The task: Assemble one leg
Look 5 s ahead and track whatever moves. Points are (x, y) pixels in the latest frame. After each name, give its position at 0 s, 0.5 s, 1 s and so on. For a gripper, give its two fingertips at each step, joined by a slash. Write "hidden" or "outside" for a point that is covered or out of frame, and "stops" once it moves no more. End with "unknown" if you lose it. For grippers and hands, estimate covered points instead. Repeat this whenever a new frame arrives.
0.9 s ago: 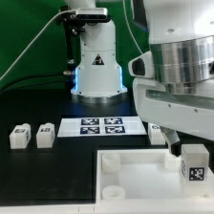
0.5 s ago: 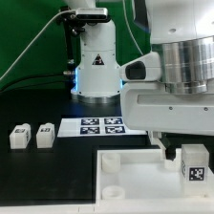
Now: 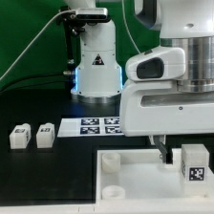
white square tabletop: (157, 178) (157, 178) (157, 178) (157, 178) (157, 178) (157, 178) (157, 178) (157, 178) (157, 178) (155, 176) (151, 172)
gripper: (173, 162)/outside (186, 160)/(209, 162) (189, 157)/(202, 165) (194, 156)/(202, 167) (184, 150)/outside (176, 156)/outside (180, 162)/outside (183, 162)/(205, 161) (185, 159)/(203, 165) (194, 158)/(200, 167) (196, 157)/(193, 167)

